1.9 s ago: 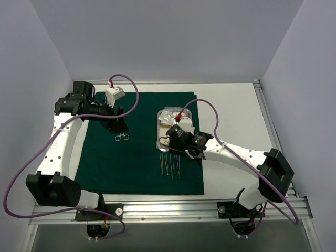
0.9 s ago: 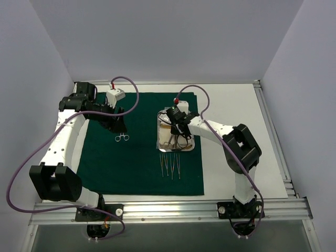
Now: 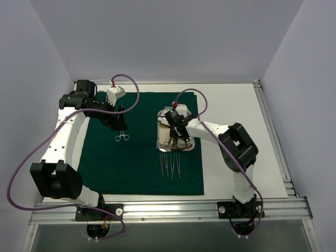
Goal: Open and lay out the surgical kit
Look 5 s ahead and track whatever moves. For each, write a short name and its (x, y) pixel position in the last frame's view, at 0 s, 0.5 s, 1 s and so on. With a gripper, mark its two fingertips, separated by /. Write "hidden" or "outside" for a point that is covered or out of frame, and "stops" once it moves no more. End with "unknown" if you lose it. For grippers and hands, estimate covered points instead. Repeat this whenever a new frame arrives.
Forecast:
metal tweezers: (176, 146) (176, 146) (176, 146) (176, 146) (176, 146) (176, 146) (175, 140) (173, 113) hidden (185, 171) (183, 170)
robot's left gripper: (119, 122)/(127, 128) (120, 122)/(127, 129) (120, 123)/(128, 130) (121, 123)/(128, 129) (122, 123)/(129, 129) (122, 122)/(129, 129) (122, 122)/(129, 128) (128, 120)/(132, 128) (126, 126)/(130, 134) (123, 135)/(128, 142) (123, 134)/(128, 141)
robot's right gripper: (174, 135)/(177, 135) (171, 140)/(175, 140) (170, 140)/(175, 140) (171, 141)/(175, 141) (172, 141)/(176, 141) (173, 141)/(175, 141) (171, 134)/(172, 134) (172, 106)/(173, 105) (186, 133)/(188, 132) (187, 166)/(189, 166) (182, 169)/(184, 169)

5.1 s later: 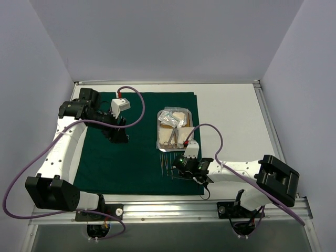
small steel scissors: (171, 138) (171, 138) (171, 138) (171, 138) (171, 138) (171, 138) (170, 137) (160, 130) (137, 124) (137, 130) (138, 131)
robot's left gripper: (123, 134)/(128, 141) (122, 134)/(128, 141) (122, 134)/(128, 141) (121, 134)/(127, 141) (119, 135)/(125, 141) (119, 135)/(125, 141) (119, 135)/(125, 141) (119, 134)/(125, 140) (99, 132)/(107, 136) (97, 133)/(104, 136) (96, 133)/(104, 136)
robot's right gripper: (182, 169)/(184, 169) (183, 169)/(184, 169) (181, 166)/(186, 166) (177, 128)/(181, 129) (170, 132)/(175, 133) (169, 134)/(173, 134) (169, 134)/(171, 134) (163, 124)/(165, 125) (134, 118)/(136, 118) (137, 127)/(139, 127) (135, 126)/(141, 126)

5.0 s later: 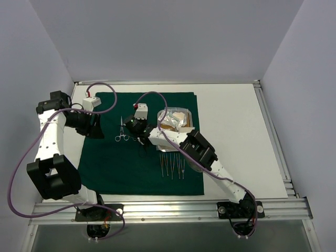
white gauze packet: (185, 137) (185, 137) (185, 137) (185, 137) (183, 135) (176, 126) (164, 113) (143, 101) (142, 106) (142, 105) hidden
robot's left gripper: (96, 133)/(104, 136) (97, 132)/(104, 135) (98, 133)/(106, 136) (106, 132)/(113, 135) (106, 132)/(113, 135) (106, 132)/(113, 136) (106, 131)/(113, 134) (106, 130)/(113, 133) (106, 131)/(113, 134) (106, 131)/(113, 134) (142, 133)/(149, 137)
robot's right gripper: (135, 126)/(141, 126) (142, 110)/(148, 109) (175, 127)/(182, 126) (193, 134)/(201, 134) (186, 138)/(193, 138) (189, 137)/(191, 137) (169, 115)/(170, 115) (142, 102)/(144, 102) (144, 108)/(147, 108) (141, 101)/(151, 100) (179, 116)/(190, 116)

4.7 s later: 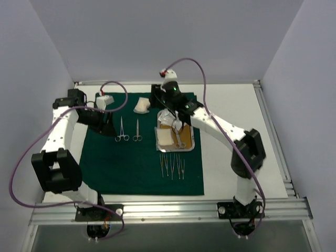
square gauze packet: (164, 137) (166, 137) (167, 138) (160, 132) (153, 127) (137, 115) (123, 104) (125, 104) stops
robot's left gripper: (111, 132)/(118, 135) (152, 130)/(159, 133) (159, 133)/(163, 134) (159, 132)/(161, 132) (157, 129)/(157, 129) (115, 89)/(115, 89) (119, 100)/(119, 100) (120, 96)/(122, 97) (114, 95)/(121, 98) (106, 91)/(114, 95) (105, 110)/(113, 114)
robot's right gripper: (151, 99)/(161, 98) (189, 120)/(200, 121) (194, 121)/(205, 122) (194, 121)/(204, 122) (191, 124)/(201, 124) (187, 124)/(197, 124) (186, 123)/(196, 124) (183, 127)/(190, 127) (175, 132)/(181, 131) (176, 135)/(182, 134) (177, 134)/(179, 134)

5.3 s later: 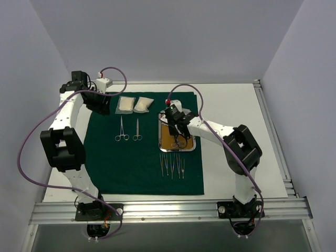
straight steel scissors: (175, 138) (150, 130) (151, 131) (151, 130) stops
steel ring-handled scissors: (175, 139) (175, 139) (175, 139) (175, 139) (175, 139) (175, 139) (175, 139) (174, 138) (169, 136) (162, 134) (143, 140)
robot's left gripper: (102, 110)/(109, 114) (102, 122)/(109, 125) (101, 125)/(109, 128) (101, 125)/(108, 128) (101, 125)/(108, 128) (101, 126)/(108, 129) (102, 126)/(109, 129) (102, 126)/(109, 129) (102, 126)/(109, 129) (102, 127)/(110, 130) (107, 129)/(114, 132)
robot's right gripper: (173, 132)/(175, 132) (149, 122)/(151, 122) (150, 129)/(152, 129) (150, 124)/(153, 124) (146, 120)/(153, 120) (166, 131)/(172, 129) (172, 139)/(178, 137) (173, 138)/(174, 137) (170, 137)/(171, 136) (157, 128)/(159, 127) (132, 121)/(133, 121)

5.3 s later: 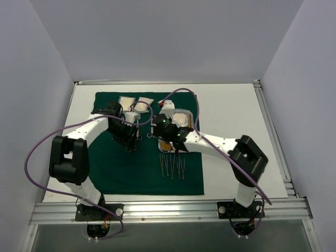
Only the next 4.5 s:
steel ring-handled scissors: (129, 143) (129, 143) (129, 143) (129, 143) (128, 143) (126, 144) (123, 145) (104, 130) (102, 127) (107, 130)
robot's left gripper: (126, 144)/(133, 148) (129, 139)/(138, 140) (129, 143)/(136, 143) (126, 143)/(133, 142) (127, 144)/(129, 143) (128, 144)/(128, 144) (127, 146)/(127, 146) (105, 130)/(105, 130) (104, 130)/(104, 130) (108, 131)/(108, 131)
robot's right gripper: (155, 125)/(157, 125) (173, 126)/(175, 126) (176, 126)/(178, 126) (177, 127)/(178, 127) (178, 127)/(179, 127) (181, 125)/(183, 126) (181, 125)/(183, 126) (178, 123)/(180, 123) (177, 120)/(181, 120) (177, 119)/(183, 119)

